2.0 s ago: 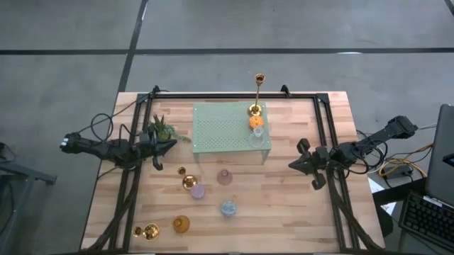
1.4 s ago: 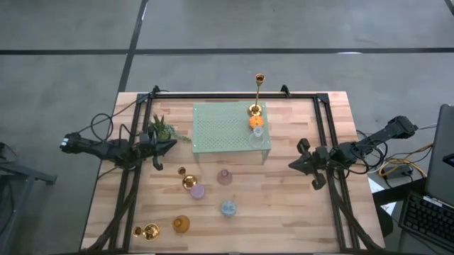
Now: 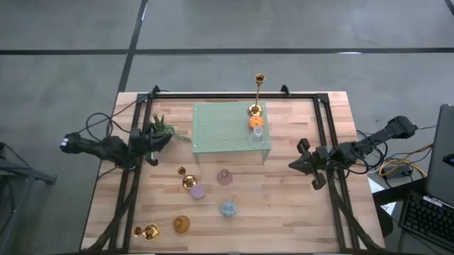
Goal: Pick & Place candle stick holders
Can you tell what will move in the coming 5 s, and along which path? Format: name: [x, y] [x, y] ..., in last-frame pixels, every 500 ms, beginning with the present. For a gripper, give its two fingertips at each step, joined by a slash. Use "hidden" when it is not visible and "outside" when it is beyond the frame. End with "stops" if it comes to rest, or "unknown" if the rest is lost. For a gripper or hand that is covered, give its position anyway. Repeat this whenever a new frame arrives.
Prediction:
medium brass candlestick: [187, 179] [187, 179] [187, 179] [187, 179] [187, 179] [187, 179] [198, 190] [213, 191] [219, 185] stops
purple candle holder: [197, 191] [197, 191] [197, 191] [197, 191] [197, 191] [197, 191] [200, 196] [203, 199] stops
robot's left gripper: [173, 137]/[173, 137] [176, 167]/[176, 167] [177, 176]/[177, 177] [182, 172]/[181, 178] [185, 173]/[183, 178] [186, 173]/[184, 177] [185, 174]/[185, 174] [183, 177]/[183, 179] [194, 177]/[190, 186] [210, 186]/[207, 195] [220, 187]/[216, 194]

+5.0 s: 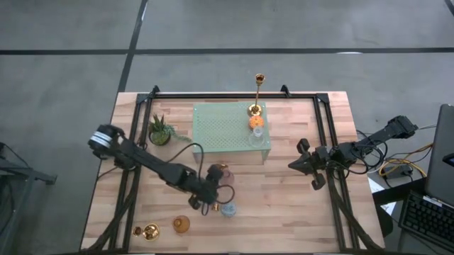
medium brass candlestick: [219, 185] [218, 184] [215, 188] [214, 186] [214, 183] [212, 151] [217, 118] [227, 104] [232, 100] stops
blue glass candle holder: [228, 208] [228, 208] [233, 208] [236, 209] stops
robot's left gripper: [220, 187]/[216, 194] [222, 188]/[216, 193] [220, 192]/[218, 194] [220, 194]/[219, 194] [223, 188]/[223, 189] [220, 144]/[220, 145] [220, 103]/[220, 104] [233, 94]/[234, 95] [237, 91]/[238, 92] [238, 93]/[238, 94] [236, 97]/[238, 101]

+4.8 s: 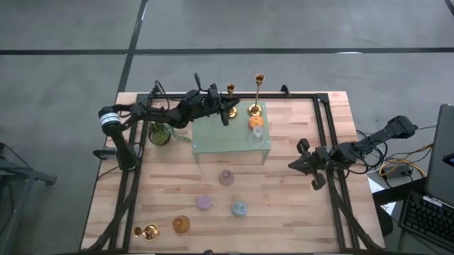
robot's left gripper: [238, 97]/[239, 99] [229, 99]/[232, 106] [204, 125]/[205, 136] [174, 165]/[170, 176] [149, 191]/[147, 200] [142, 218]/[140, 228] [139, 228]/[137, 237] [146, 225]/[143, 234] [149, 215]/[146, 224] [145, 209]/[142, 219] [142, 221]/[135, 238]

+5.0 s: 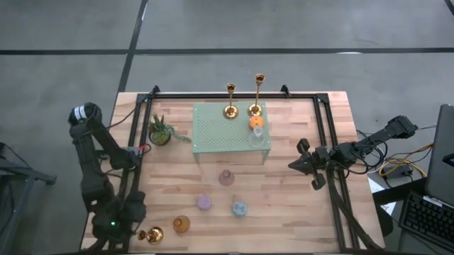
short brass candlestick: [152, 235] [152, 235] [152, 234] [153, 233] [153, 232] [154, 231] [153, 228] [156, 217] [165, 178] [179, 136] [192, 105]
robot's left gripper: [142, 221]/[135, 238] [145, 224]/[137, 241] [149, 227]/[142, 244] [152, 224]/[146, 241] [156, 223]/[150, 240] [156, 225]/[152, 239] [154, 231]/[153, 233] [156, 222]/[155, 223] [163, 170]/[163, 171] [173, 120]/[173, 120] [192, 92]/[193, 92]

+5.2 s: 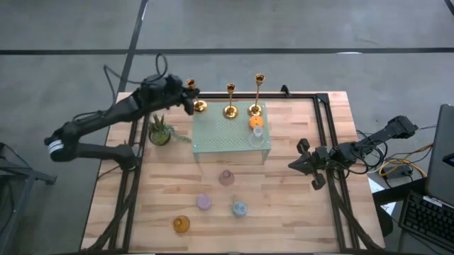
short brass candlestick: [196, 98] [205, 102] [207, 105] stops
robot's left gripper: [198, 88]/[199, 90] [207, 91]/[208, 92] [210, 97]/[211, 98] [208, 100]/[210, 104] [197, 107]/[201, 115] [192, 137]/[192, 147] [187, 180]/[183, 191] [192, 179]/[192, 191] [202, 187]/[202, 203] [205, 195]/[204, 211] [206, 195]/[205, 210]

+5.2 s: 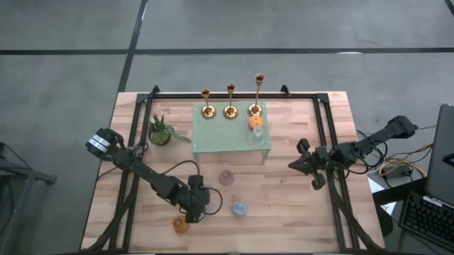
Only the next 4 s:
purple candle holder: [203, 202] [212, 181] [220, 160] [225, 138] [228, 127] stops
robot's left gripper: [206, 195]/[205, 210] [209, 188]/[207, 203] [221, 145]/[225, 160] [225, 126]/[231, 139] [227, 119]/[233, 131] [227, 119]/[234, 131] [227, 120]/[235, 134] [223, 122]/[230, 139] [214, 153]/[216, 173]

